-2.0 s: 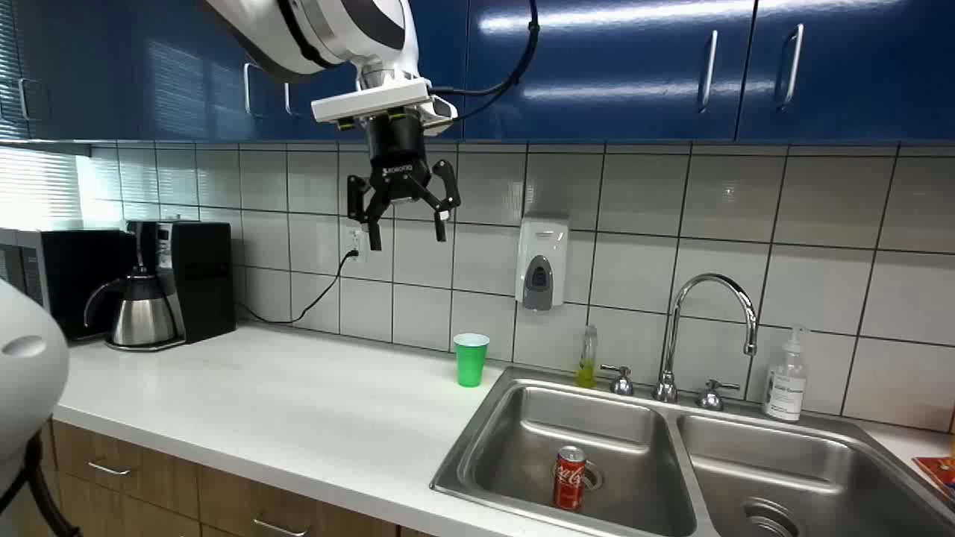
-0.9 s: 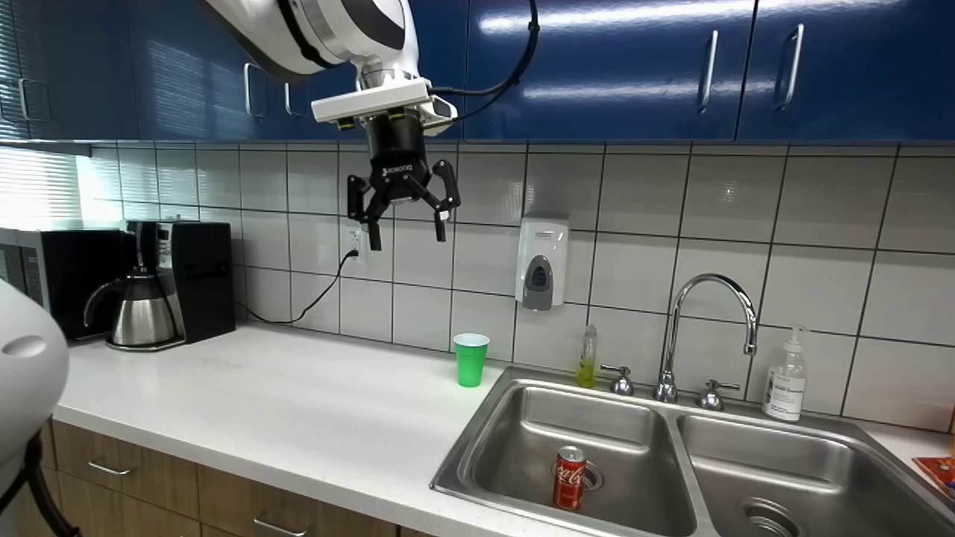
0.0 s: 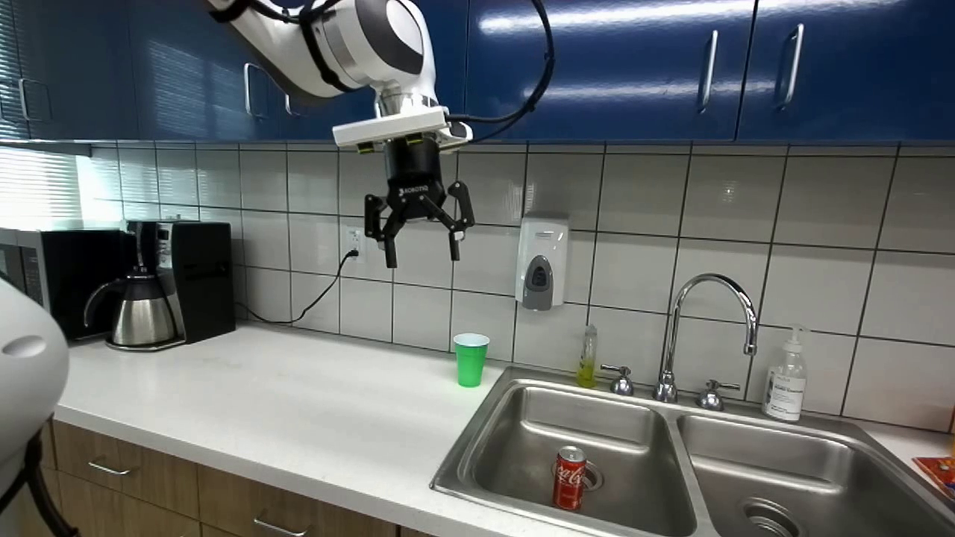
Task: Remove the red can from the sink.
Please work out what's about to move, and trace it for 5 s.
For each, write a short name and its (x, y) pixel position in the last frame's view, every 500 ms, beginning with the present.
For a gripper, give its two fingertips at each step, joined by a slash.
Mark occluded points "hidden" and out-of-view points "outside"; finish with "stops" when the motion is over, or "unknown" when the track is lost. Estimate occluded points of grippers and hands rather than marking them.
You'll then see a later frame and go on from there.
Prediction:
gripper: (455, 260)/(396, 267) (485, 302)/(429, 308) (516, 341)/(461, 344) (557, 388)/(501, 389) (576, 422)/(523, 422) (578, 437)/(530, 436) (578, 445)/(533, 443) (593, 456)/(547, 452) (597, 462)/(552, 459) (597, 467)/(553, 464) (597, 472)/(554, 468)

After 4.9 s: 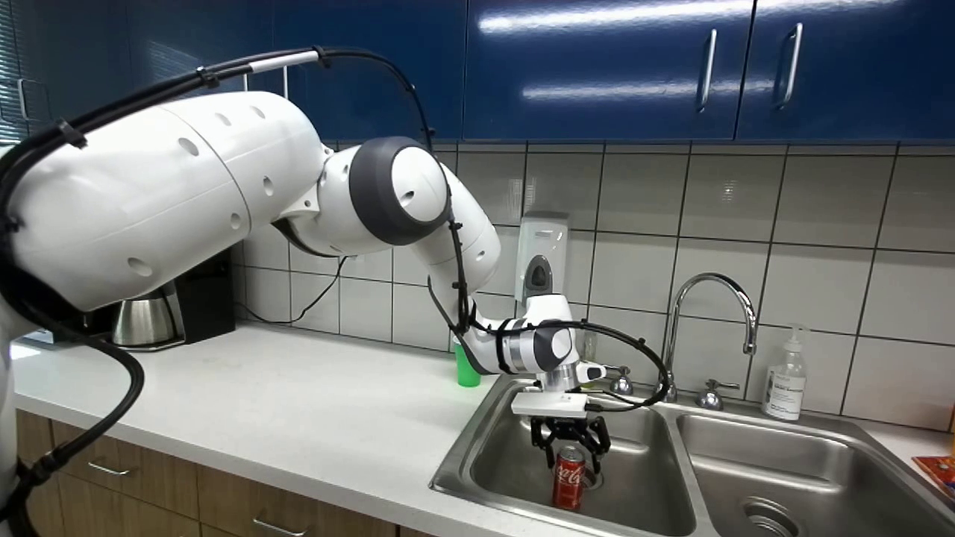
red Coca-Cola can: (569, 477) (569, 477) (570, 477) (571, 475) (570, 445) (566, 421) (554, 410) (533, 406) (512, 401) (472, 392) (431, 383)
gripper: (597, 471)/(554, 468) (596, 474)/(554, 471) (588, 477)/(559, 474) (587, 475)/(558, 472) (585, 445)/(557, 443) (582, 423)/(554, 421) (571, 412)/(541, 410) (554, 407)/(522, 404) (531, 400)/(497, 397) (499, 391)/(464, 390) (449, 381)/(416, 383)

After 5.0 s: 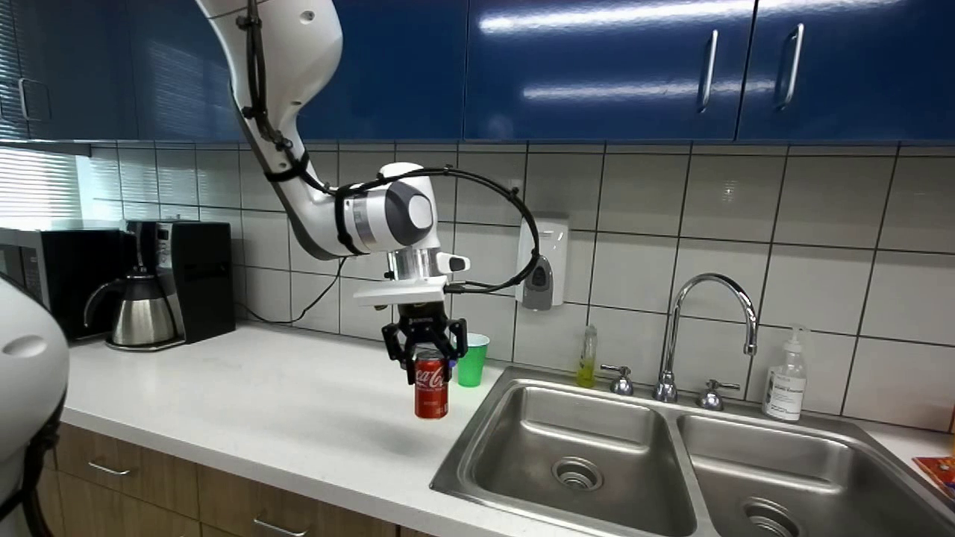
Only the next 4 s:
red Coca-Cola can: (431, 383) (401, 382) (392, 397) (389, 413) stops
gripper: (449, 381)/(416, 383) (416, 376)/(384, 379) (410, 394)/(377, 397) (405, 410)/(373, 412) (403, 415)/(371, 417) (409, 412)/(367, 415) (413, 397)/(368, 402) (416, 371)/(371, 376) (417, 356)/(370, 362)

